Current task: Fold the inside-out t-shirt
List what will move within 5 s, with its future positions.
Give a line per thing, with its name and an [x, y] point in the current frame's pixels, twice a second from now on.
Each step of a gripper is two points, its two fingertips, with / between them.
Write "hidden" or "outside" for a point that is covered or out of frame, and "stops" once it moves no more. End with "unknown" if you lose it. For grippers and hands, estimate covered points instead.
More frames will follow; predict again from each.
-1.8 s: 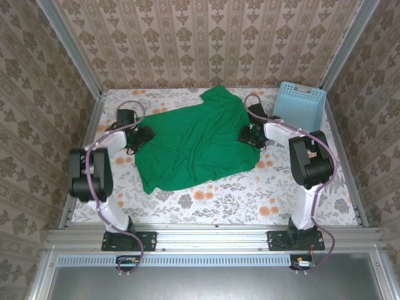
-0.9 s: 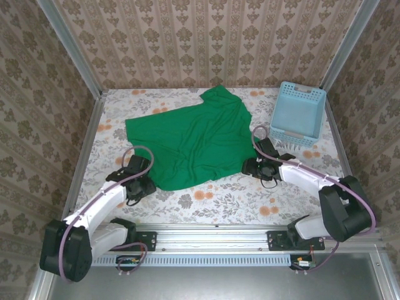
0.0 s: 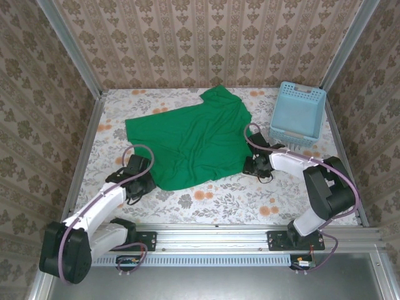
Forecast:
green t-shirt: [195, 142] [193, 141] [201, 142] [202, 140] stops
robot's left gripper: [147, 187]/[147, 186] [143, 179]/[143, 179] [136, 168]/[136, 168] [139, 156]/[139, 156] [142, 155]/[142, 155] [143, 150]/[143, 150] [140, 148]/[140, 148] [138, 147]/[146, 142] [144, 148]/[156, 146] [137, 150]/[143, 150] [144, 149]/[144, 149]
robot's right gripper: [246, 171]/[254, 173] [251, 158]/[251, 158] [257, 151]/[257, 151] [240, 135]/[247, 135] [244, 146]/[252, 146] [250, 151]/[251, 151] [266, 158]/[266, 158] [265, 156]/[265, 156] [265, 155]/[266, 155] [268, 156]/[268, 156] [269, 155]/[270, 156]

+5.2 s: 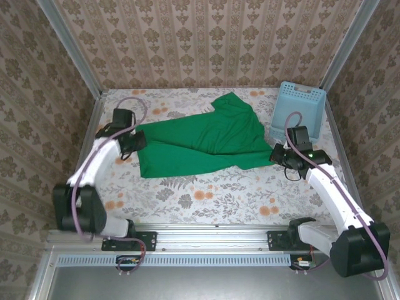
green t-shirt: [204, 140] [206, 148] [207, 153] [208, 154] [209, 155] stops
robot's left gripper: [140, 145]/[140, 144] [142, 188]/[142, 188] [144, 206]/[146, 205] [139, 202]/[151, 193] [146, 198]/[150, 196] [147, 197]/[159, 191] [150, 200]/[157, 198] [151, 206]/[162, 203] [153, 202]/[167, 198] [151, 206]/[156, 204] [146, 209]/[154, 205]
robot's right gripper: [275, 155]/[276, 155] [278, 175]/[279, 175] [282, 190]/[282, 190] [282, 191]/[282, 191] [285, 187]/[286, 187] [287, 187]/[288, 187] [290, 185]/[291, 186] [291, 184]/[291, 184] stops

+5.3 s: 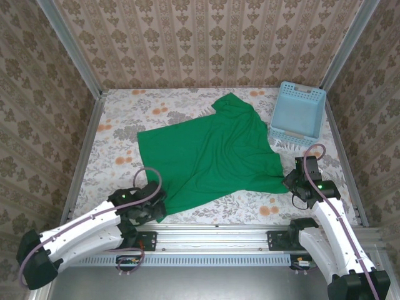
green t-shirt: [211, 157] [211, 157] [216, 154] [209, 135] [201, 117] [201, 109] [201, 103] [201, 118] [200, 133] [200, 148] [199, 144]
robot's left gripper: [150, 215]/[161, 211] [157, 216]/[160, 215] [161, 200]/[162, 200] [137, 136]/[137, 136] [129, 96]/[129, 96] [104, 39]/[105, 38] [125, 95]/[126, 95] [138, 177]/[139, 177] [134, 190]/[134, 190] [135, 186]/[135, 186] [129, 176]/[129, 176]
robot's right gripper: [292, 182]/[292, 183] [292, 182]/[292, 182] [296, 166]/[296, 166] [296, 137]/[297, 138] [282, 97]/[282, 97] [292, 24]/[293, 24] [270, 102]/[271, 102] [272, 169]/[272, 169] [280, 181]/[280, 181] [269, 148]/[269, 148] [250, 125]/[250, 125]

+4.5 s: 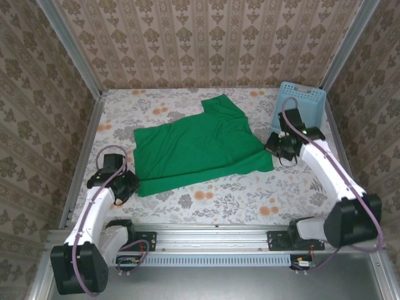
robot's left gripper: [135, 187]/[135, 187] [129, 176]/[129, 176] [117, 167]/[128, 157] [146, 176]/[156, 171] [139, 178]/[150, 170] [133, 178]/[145, 170] [127, 157]/[140, 150] [132, 137]/[144, 130] [138, 131]/[147, 127] [142, 129]/[142, 129] [133, 128]/[133, 128]
robot's right gripper: [270, 150]/[270, 150] [250, 126]/[250, 126] [244, 121]/[256, 124] [245, 153]/[256, 155] [259, 156]/[265, 158] [270, 161]/[276, 164] [256, 133]/[268, 136] [250, 131]/[262, 133] [238, 121]/[250, 121] [242, 131]/[254, 133] [250, 140]/[260, 143]

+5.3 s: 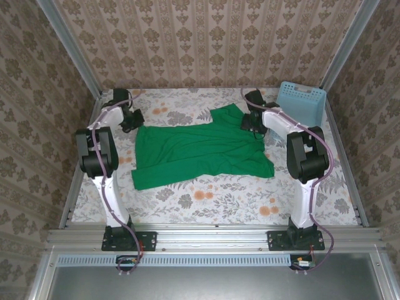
green t-shirt: [202, 149] [202, 149] [205, 154] [205, 154] [205, 154] [204, 153] [203, 150] [202, 150] [203, 155] [203, 159] [204, 161]
robot's left gripper: [140, 125]/[140, 125] [145, 132]/[145, 131] [142, 135]/[143, 135] [145, 135]/[145, 135] [144, 134]/[144, 133] [138, 130]/[138, 130] [134, 126]/[134, 126] [133, 130]/[133, 130] [132, 151]/[132, 151] [124, 171]/[131, 166] [141, 160]/[148, 156]
robot's right gripper: [246, 127]/[257, 129] [237, 122]/[247, 124] [248, 136]/[257, 139] [245, 114]/[254, 116] [245, 115]/[250, 116] [249, 110]/[249, 111] [251, 91]/[251, 91] [254, 109]/[255, 109] [263, 139]/[263, 139] [261, 152]/[270, 154] [240, 145]/[251, 147]

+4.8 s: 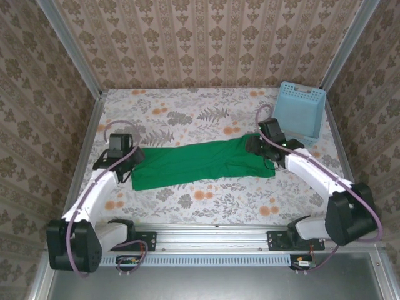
robot's left gripper: [130, 159]/[138, 154] [140, 167]/[146, 164] [133, 149]/[141, 144] [144, 151]/[148, 149] [139, 148]/[139, 148] [131, 151]/[131, 151] [132, 151]/[132, 151] [127, 151]/[127, 151] [128, 152]/[132, 149] [130, 148]/[140, 143] [130, 162]/[139, 156]
robot's right gripper: [250, 144]/[261, 146] [247, 151]/[257, 154] [247, 148]/[257, 151] [246, 148]/[257, 150] [253, 153]/[264, 156] [255, 154]/[265, 157] [250, 149]/[260, 151] [256, 149]/[256, 149] [258, 150]/[262, 151] [255, 146]/[268, 150] [248, 152]/[260, 154]

